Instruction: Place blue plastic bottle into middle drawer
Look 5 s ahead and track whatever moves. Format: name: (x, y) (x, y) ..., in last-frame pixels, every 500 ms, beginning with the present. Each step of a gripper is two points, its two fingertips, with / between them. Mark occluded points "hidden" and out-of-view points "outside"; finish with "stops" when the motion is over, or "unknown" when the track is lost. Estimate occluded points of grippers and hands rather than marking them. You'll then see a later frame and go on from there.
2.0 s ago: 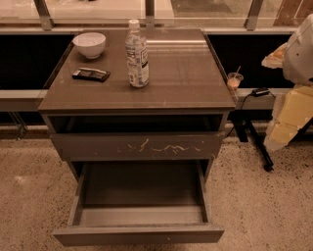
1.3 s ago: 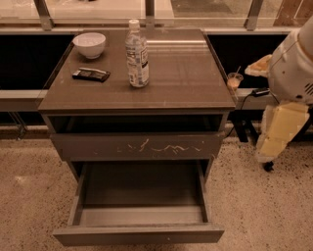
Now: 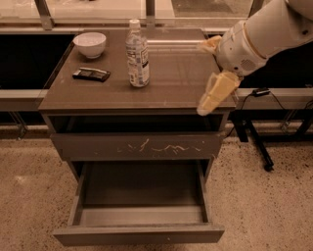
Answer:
clear plastic bottle with white cap: (137, 56) (137, 56) (137, 56) (137, 56) (137, 56) (137, 56) (137, 56) (133, 57) (128, 61) (123, 65) (128, 94)
robot gripper with yellow fingers: (201, 112)/(198, 47) (184, 100)/(190, 35) (178, 99)/(184, 34) (155, 89)/(166, 26) (138, 79)/(160, 25) (125, 70)/(152, 27) (116, 64)/(138, 30) (122, 56)/(132, 36) (122, 58)/(126, 39) (118, 66)/(119, 40) (121, 96)/(122, 68)

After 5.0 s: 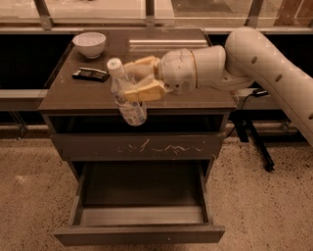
clear plastic bottle with white cap: (128, 94) (131, 118) (134, 135) (144, 163) (150, 185) (160, 185) (170, 185) (176, 190) (180, 201) (179, 202) (180, 206)
robot gripper with yellow fingers: (121, 96)/(122, 68) (124, 119)/(124, 94) (125, 135)/(127, 113) (138, 163)/(142, 142) (145, 185)/(151, 166) (156, 185)/(162, 166) (166, 184)/(173, 167) (173, 191)/(179, 172) (179, 202)/(182, 183) (178, 204)/(181, 185) (179, 209)/(182, 190)

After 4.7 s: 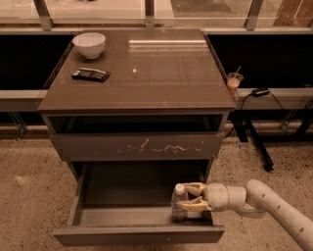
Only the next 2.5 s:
clear plastic bottle with white cap: (179, 203) (181, 207) (183, 209) stops
robot gripper with yellow fingers: (178, 205)/(181, 186) (179, 210)/(182, 192) (181, 213)/(183, 194) (181, 214)/(183, 194) (189, 234)/(188, 181) (194, 235)/(194, 180)

